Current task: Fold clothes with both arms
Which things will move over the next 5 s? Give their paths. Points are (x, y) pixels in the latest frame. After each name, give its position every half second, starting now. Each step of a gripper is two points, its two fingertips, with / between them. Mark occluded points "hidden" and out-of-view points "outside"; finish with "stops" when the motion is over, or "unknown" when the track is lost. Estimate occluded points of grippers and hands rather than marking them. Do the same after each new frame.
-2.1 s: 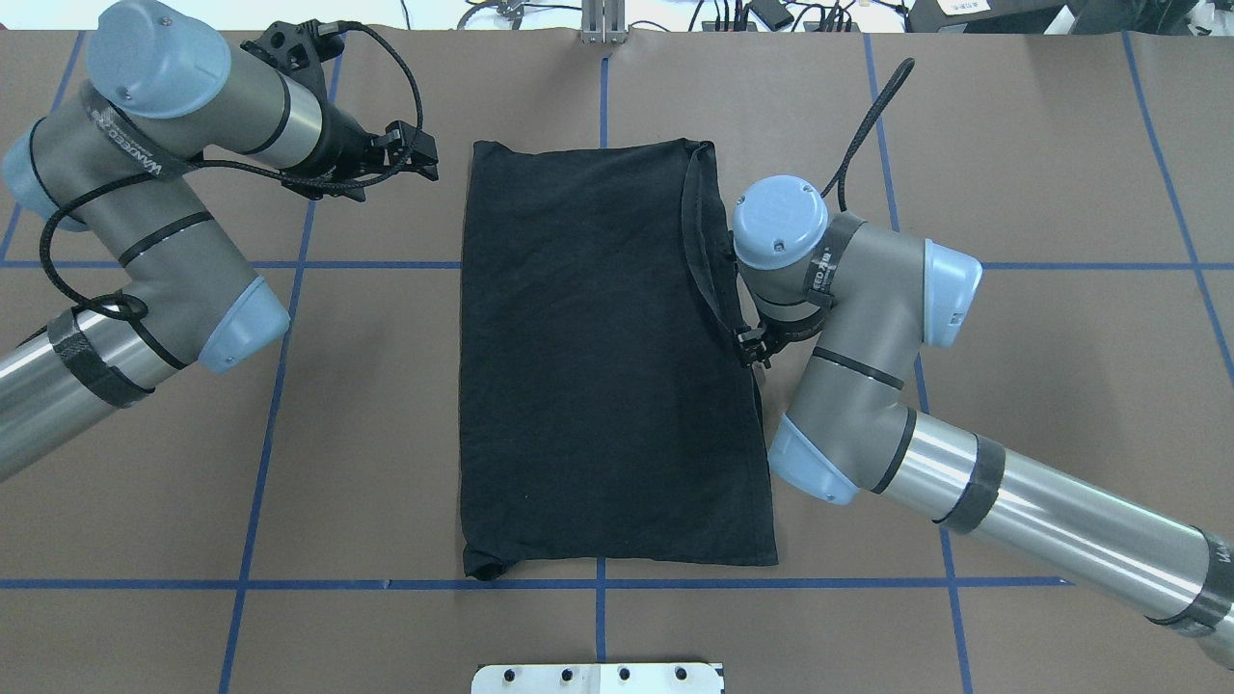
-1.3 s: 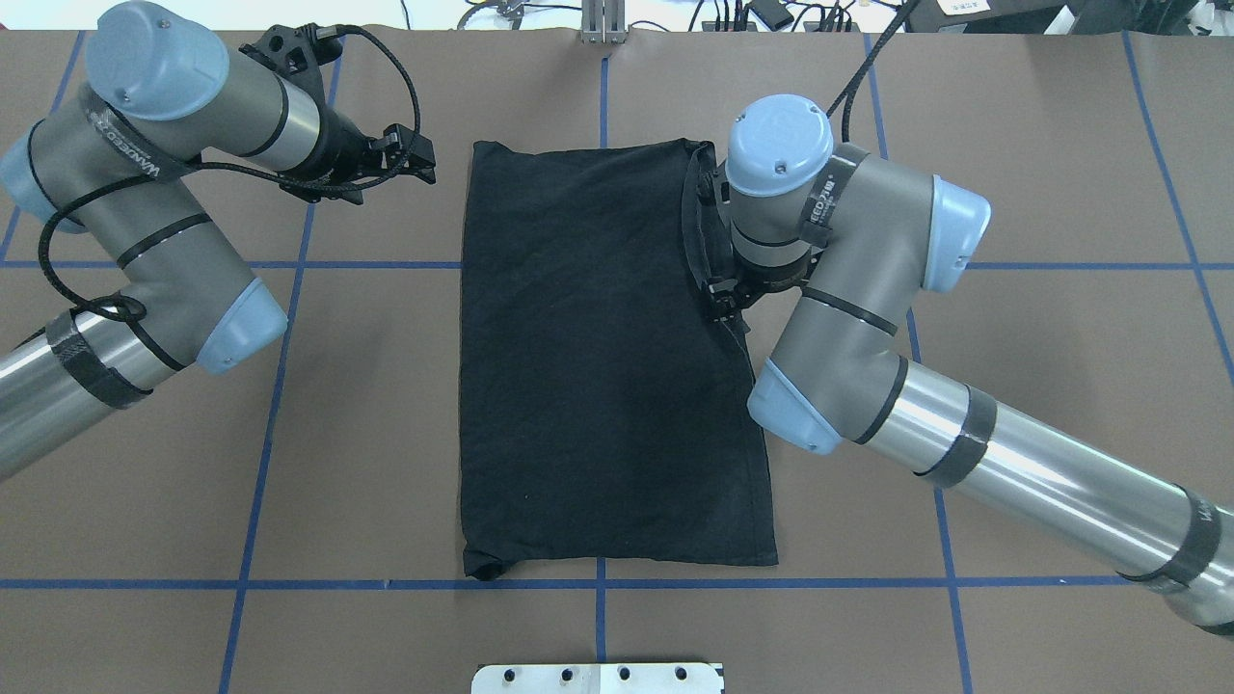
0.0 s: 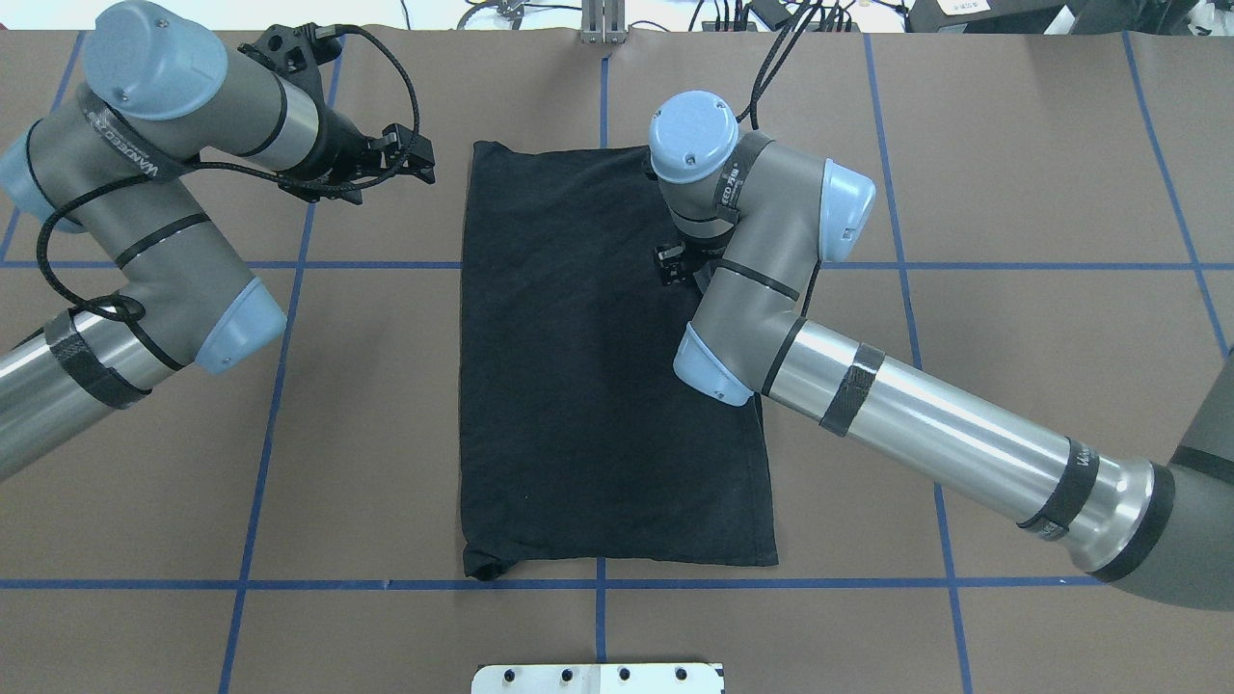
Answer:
robot's left gripper: (363, 195)/(430, 177) (364, 195)/(431, 176) (367, 196)/(434, 178) (368, 195)/(435, 176) (363, 222)/(428, 202) (406, 339)/(464, 311) (431, 464)/(489, 431) (453, 539)/(512, 505) (454, 560)/(513, 527) (464, 560)/(515, 532) (494, 549)/(500, 546)
robot's right gripper: (689, 281)/(750, 255) (705, 272)/(765, 244) (740, 259)/(799, 229) (744, 242)/(806, 214) (723, 260)/(793, 246) (720, 296)/(793, 297) (724, 321)/(790, 332) (720, 324)/(786, 336) (722, 326)/(788, 338) stops

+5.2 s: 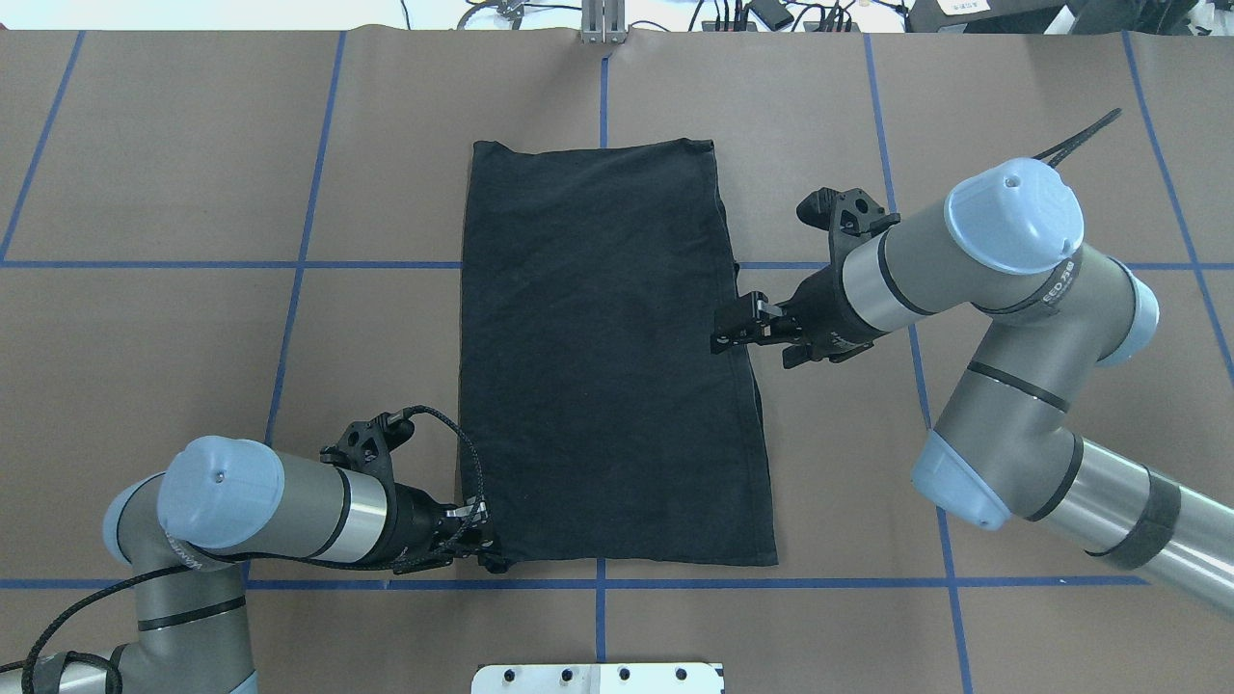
robot's right gripper: (714, 347)/(780, 360) (672, 427)/(740, 449) (671, 482)/(742, 508) (680, 504)/(753, 528) (690, 511)/(762, 533) (696, 518)/(769, 540) stops

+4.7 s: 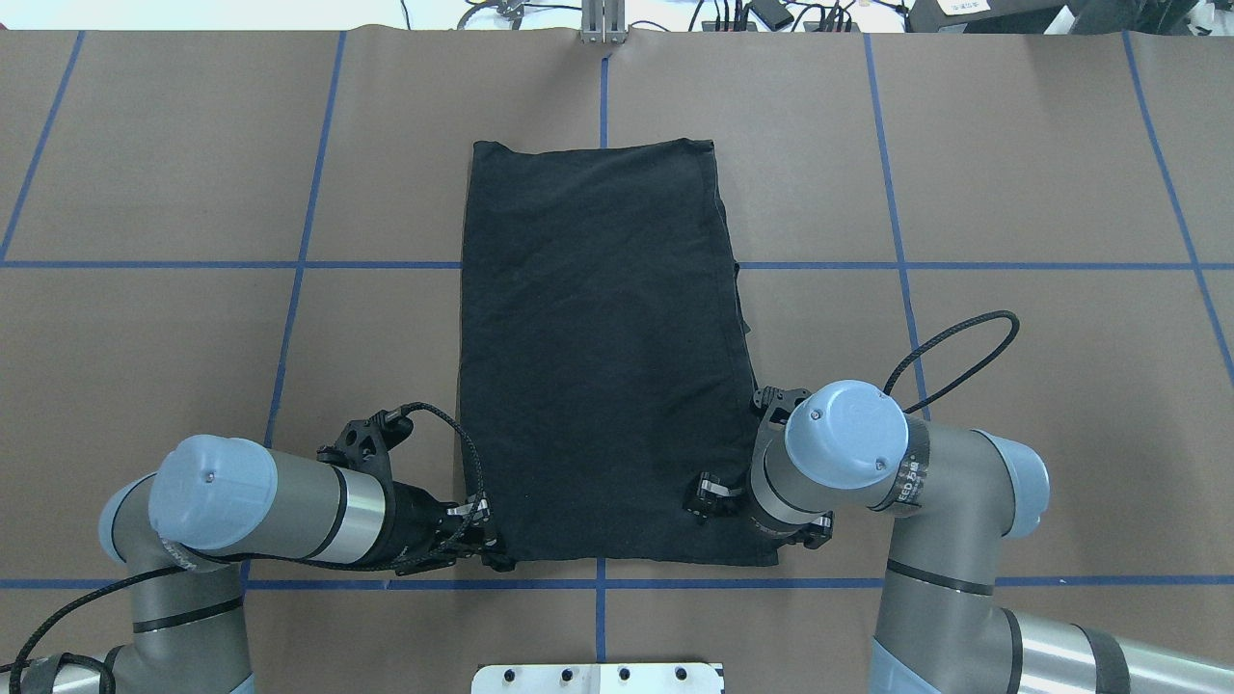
robot's right gripper: (703, 518)/(771, 539) (706, 524)/(765, 541) (706, 524)/(763, 542) (704, 515)/(774, 537) (704, 521)/(776, 543) (707, 523)/(778, 545) (707, 525)/(778, 546) (713, 528)/(770, 545) (715, 529)/(761, 543) (719, 530)/(749, 539) (726, 532)/(728, 533)

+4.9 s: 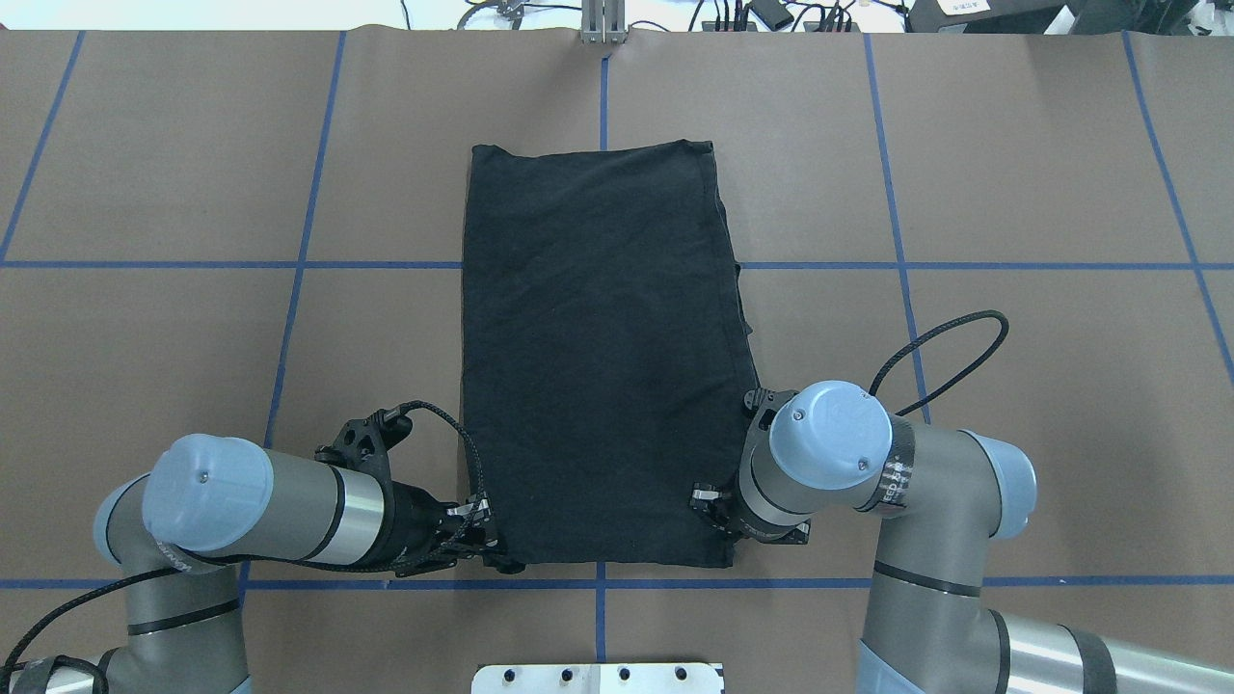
black T-shirt: (605, 360) (605, 360) (604, 366) (604, 384) (604, 381) (604, 346) (605, 319) (604, 301) (605, 295) (602, 287) (601, 281)
robot's left gripper: (503, 546)/(504, 545) (503, 545)/(504, 544) (502, 550)/(504, 549) (494, 570)/(496, 570) (490, 565)/(491, 564) (492, 434)/(494, 433) (503, 307)/(504, 305) (487, 256)/(488, 255) (484, 229)/(485, 228) (465, 210)/(466, 209) (478, 192)/(479, 191)
robot's right gripper: (727, 533)/(730, 533) (722, 527)/(725, 527) (714, 537)/(716, 538) (726, 570)/(728, 571) (730, 538)/(733, 539) (737, 417)/(739, 418) (711, 327)/(713, 328) (712, 263)/(715, 264) (702, 223)/(704, 224) (713, 207)/(715, 208) (698, 190)/(700, 191)

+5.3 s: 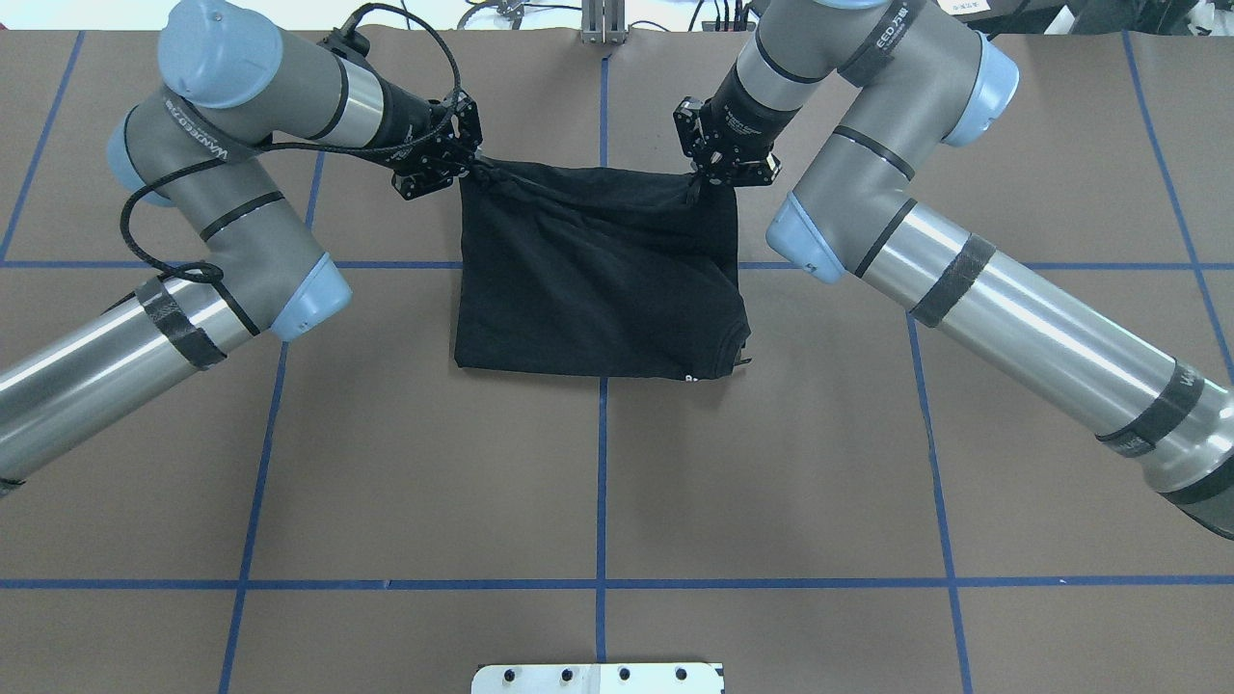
robot's left gripper: (486, 170)/(487, 169) (486, 154)/(487, 152) (479, 157)/(480, 156) (493, 149)/(494, 147) (483, 158)/(499, 134) (451, 159)/(490, 99) (428, 174)/(469, 119) (404, 188)/(451, 140) stops
robot's right gripper: (696, 185)/(698, 186) (701, 181)/(703, 183) (713, 188)/(715, 190) (709, 185)/(711, 187) (703, 152)/(738, 179) (694, 134)/(751, 178) (646, 161)/(711, 198) (647, 210)/(716, 210) (679, 245)/(745, 225) (684, 287)/(740, 268) (705, 288)/(719, 283)

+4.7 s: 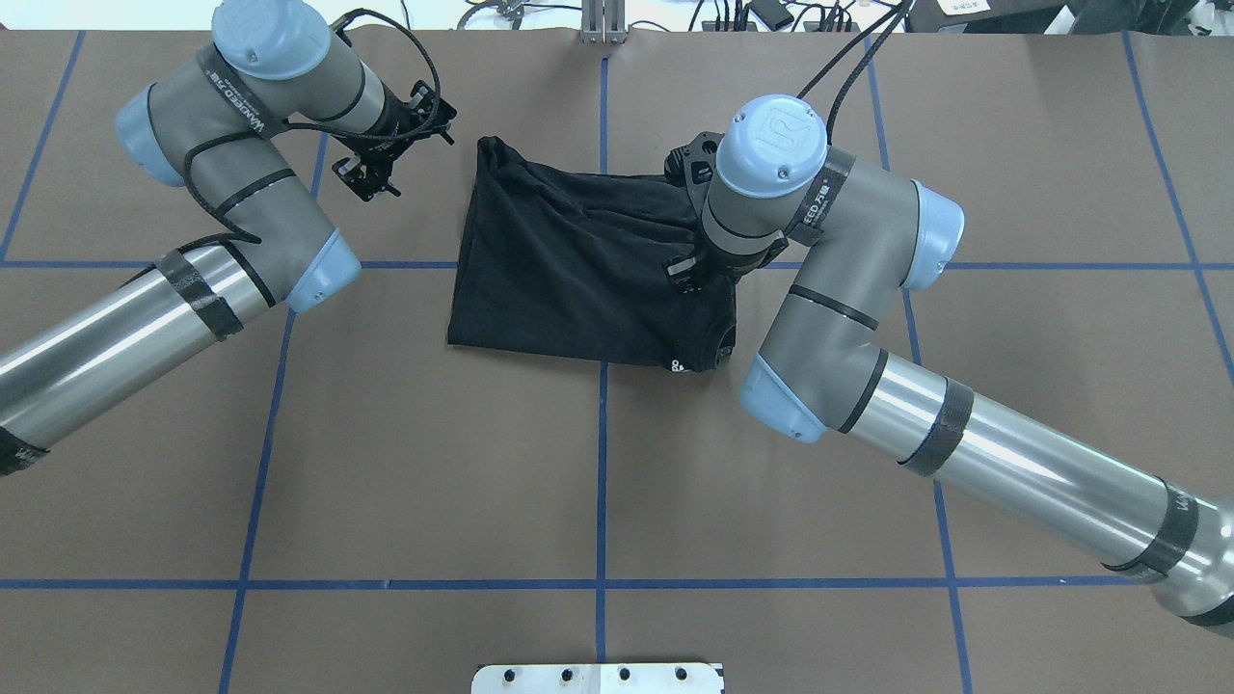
robot's left gripper: (398, 189)/(447, 143) (400, 185)/(449, 138) (403, 183)/(453, 136) (404, 182)/(454, 135) (403, 184)/(453, 136) (399, 178)/(450, 130) (352, 176)/(414, 139) (210, 161)/(282, 147) (31, 134)/(108, 144) outside outside
robot's right gripper: (688, 292)/(737, 275) (713, 283)/(714, 282) (724, 247)/(724, 246) (739, 238)/(739, 238) (743, 249)/(764, 243) (708, 216)/(773, 201) (743, 159)/(819, 150) (836, 124)/(919, 117) (988, 134)/(1066, 117) (1116, 146)/(1190, 129) (1177, 145)/outside

